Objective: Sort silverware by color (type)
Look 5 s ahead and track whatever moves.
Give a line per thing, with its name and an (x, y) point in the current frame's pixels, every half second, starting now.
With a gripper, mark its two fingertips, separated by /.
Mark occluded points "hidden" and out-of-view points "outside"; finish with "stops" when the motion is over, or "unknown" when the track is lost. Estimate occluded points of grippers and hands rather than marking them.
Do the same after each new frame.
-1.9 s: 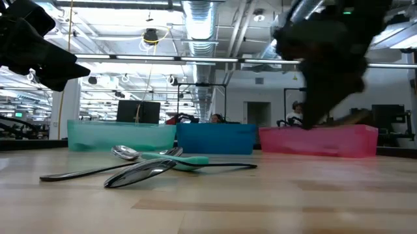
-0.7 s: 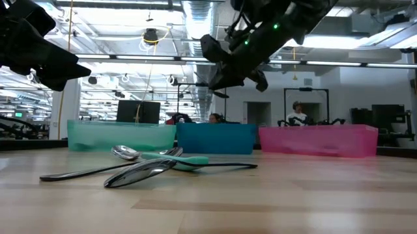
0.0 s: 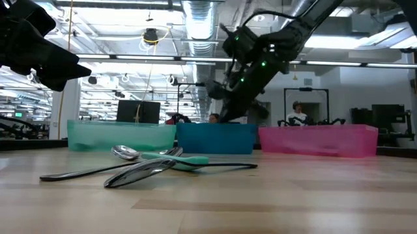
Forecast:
robot's right gripper: (218, 121)/(218, 121) (223, 121)/(224, 121) (231, 125)/(232, 125) (226, 141)/(226, 141) (226, 142)/(226, 142) (226, 143)/(228, 143) (226, 143)/(228, 143) (224, 143)/(229, 143) (217, 136)/(224, 137) (208, 106)/(215, 108) (181, 77)/(187, 82)

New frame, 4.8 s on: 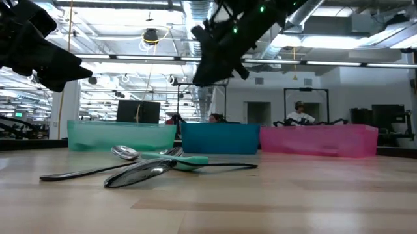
green-handled spoon: (162, 158) (162, 158) (162, 158) (163, 159) (165, 158) (169, 154) (168, 149) (170, 148) (168, 142) (167, 137) (164, 155)
silver spoon: (116, 166) (116, 166) (116, 166) (116, 166) (123, 165) (134, 163) stops
robot's right gripper: (194, 83)/(200, 86) (151, 85)/(159, 89) (125, 130)/(136, 128) (131, 160)/(142, 156) (139, 161)/(145, 159) (143, 159)/(145, 158) (140, 154)/(143, 153) (139, 142)/(140, 142) (139, 136)/(139, 136) (133, 128)/(134, 127) (131, 141)/(138, 141)

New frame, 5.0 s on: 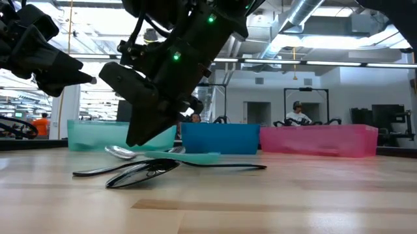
green-handled spoon: (164, 155) (166, 156) (165, 157) (164, 157) (163, 140) (149, 107) (149, 106) (147, 101) (136, 78) (134, 67) (139, 75)
robot's right gripper: (131, 141)/(138, 141) (139, 161)/(150, 159) (147, 163)/(150, 162) (147, 161)/(150, 160) (141, 141)/(143, 140) (128, 107)/(130, 107) (132, 105)/(135, 105) (131, 97)/(134, 98) (124, 75)/(126, 74) (125, 53)/(127, 53) (128, 63)/(130, 63)

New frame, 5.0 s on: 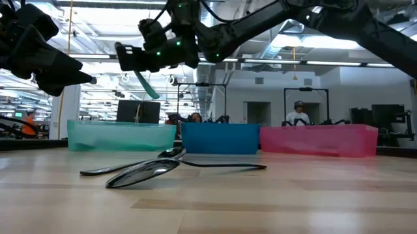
green-handled spoon: (139, 75) (136, 89) (140, 97) (140, 108) (141, 119) (141, 136) (141, 142) stops
robot's right gripper: (128, 63)/(130, 63) (128, 74)/(131, 75) (132, 83)/(134, 83) (133, 103)/(135, 103) (133, 110)/(136, 110) (132, 112)/(139, 112) (128, 91)/(135, 91) (150, 17)/(154, 18) outside outside outside

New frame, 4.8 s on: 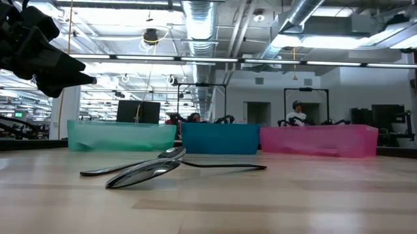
large silver spoon: (179, 169) (179, 169) (179, 169) (179, 169) (179, 169) (179, 168) (184, 166) (196, 159) (210, 148) (221, 113) (231, 68)
robot's right gripper: outside (252, 16)/(234, 32) (224, 65)/(200, 77) (224, 97)/(199, 102) (202, 172)/(186, 165) (204, 192)/(194, 187) (201, 192)/(198, 191) (196, 183)/(196, 182) (208, 153)/(207, 153) (213, 123)/(212, 124) (223, 64)/(223, 65)

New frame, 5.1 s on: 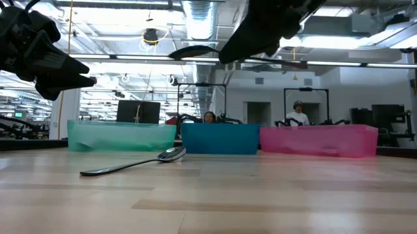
large silver spoon: (233, 59) (235, 65) (237, 71) (235, 78) (219, 90) (224, 102) (221, 116) (223, 122) hidden hidden hidden
robot's right gripper: (222, 59)/(222, 60) (234, 74)/(235, 74) (233, 77)/(234, 77) (230, 80)/(232, 79) (213, 87)/(214, 87) (218, 98)/(219, 98) (212, 111)/(213, 111) (217, 117)/(218, 118) (217, 122)/(218, 123) (212, 124)/(213, 124) (212, 132)/(213, 132)

